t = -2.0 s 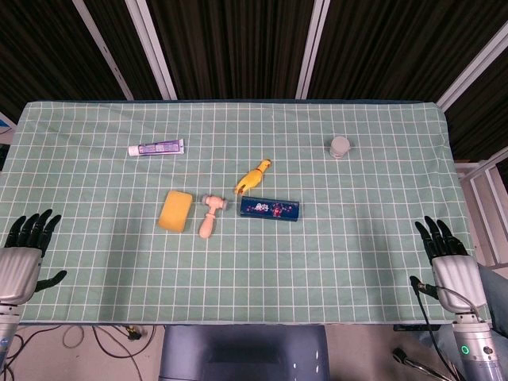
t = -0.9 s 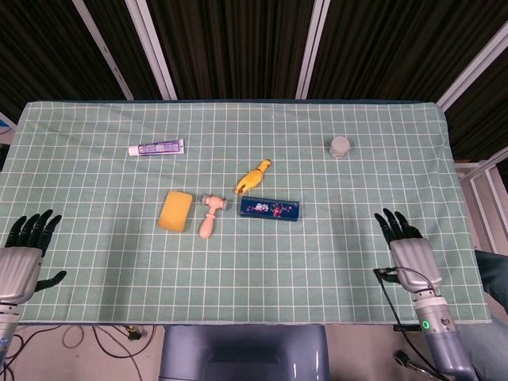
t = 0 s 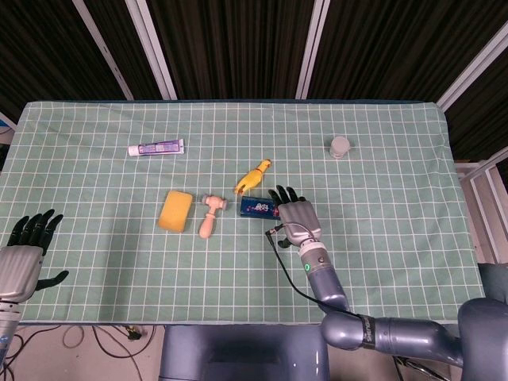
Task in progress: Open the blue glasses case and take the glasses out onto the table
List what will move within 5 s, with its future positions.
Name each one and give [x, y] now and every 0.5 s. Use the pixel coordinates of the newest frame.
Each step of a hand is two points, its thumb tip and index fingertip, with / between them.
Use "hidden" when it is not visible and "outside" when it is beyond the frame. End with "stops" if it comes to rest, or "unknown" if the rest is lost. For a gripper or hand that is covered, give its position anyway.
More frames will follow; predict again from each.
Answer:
right robot hand: [279, 243]/[270, 190] [263, 231]/[260, 190] [251, 226]/[248, 189] [248, 223]/[245, 188] [248, 222]/[246, 189] [248, 221]/[247, 191] [250, 221]/[249, 192] [251, 220]/[250, 192] [253, 217]/[252, 191] [251, 199]/[259, 172] [246, 194]/[253, 167]

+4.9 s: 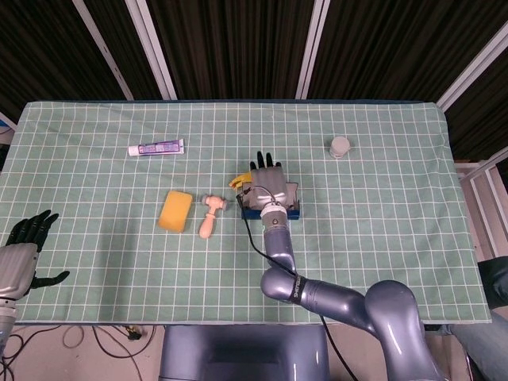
blue glasses case: [271, 201] [271, 201] [271, 201] [270, 201] [264, 202] [268, 210] [283, 221] [296, 225] [302, 227] stops
wire-frame glasses: [271, 208] [271, 208] [271, 208] [271, 209] [270, 210] [278, 214] [293, 219] [304, 219] [309, 218] stops
right robot hand: [245, 190]/[252, 163] [247, 210]/[254, 186] [256, 217]/[260, 195] [254, 222]/[254, 203] [255, 232]/[253, 215] [261, 237]/[268, 222] [292, 242]/[300, 224] [315, 236]/[320, 219] [328, 231]/[334, 213] [327, 225]/[336, 202] [323, 220]/[332, 192]

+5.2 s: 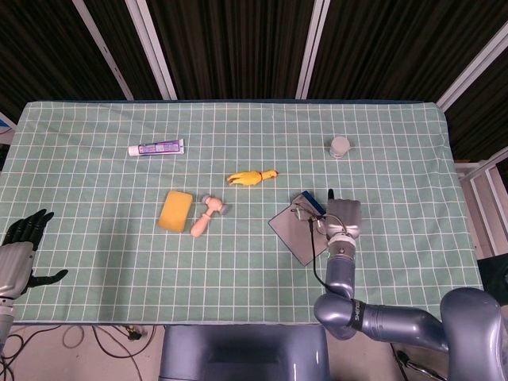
blue glasses case: [302, 227] [302, 227] [311, 227] [316, 222] [318, 218] [319, 216] [319, 216] [319, 216] [318, 217] [316, 218] [311, 218]
wire-frame glasses: [310, 218] [310, 218] [316, 217] [319, 212] [319, 208] [318, 207] [318, 207] [318, 207] [318, 208] [315, 209] [310, 208]
right robot hand: [322, 219]/[331, 190] [325, 218]/[334, 190] [333, 211]/[347, 182] [335, 201]/[349, 171] [330, 196]/[342, 164] [323, 199]/[330, 167] [322, 203]/[331, 174] [324, 204]/[332, 176] [323, 205]/[331, 177] [320, 205]/[329, 178] [315, 204]/[323, 177]

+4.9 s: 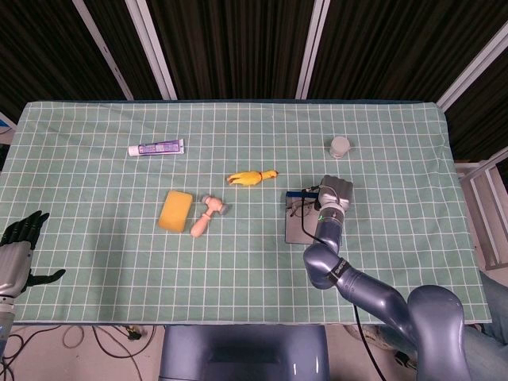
blue glasses case: [313, 218] [306, 217] [302, 213] [294, 213] [292, 203] [291, 198] [289, 195] [288, 192] stops
wire-frame glasses: [312, 209] [304, 206] [300, 203] [293, 203] [291, 195] [291, 192] [290, 190] [289, 189] [289, 193] [286, 215] [288, 225]
right robot hand: [317, 205]/[325, 177] [310, 202]/[317, 177] [306, 198]/[309, 179] [298, 199]/[296, 183] [299, 192]/[296, 175] [299, 188]/[296, 170] [297, 186]/[294, 167] [297, 184]/[295, 165] [296, 185]/[294, 167] [293, 185]/[294, 168] [295, 182]/[297, 162]

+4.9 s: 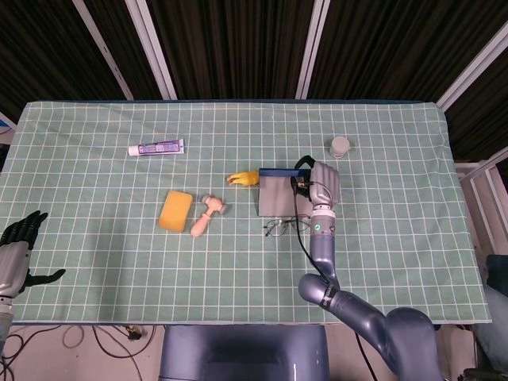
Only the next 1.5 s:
blue glasses case: [287, 192] [289, 183] stops
right robot hand: [294, 184]/[296, 167] [296, 175]/[301, 149] [291, 180]/[302, 138] [325, 215]/[334, 160]

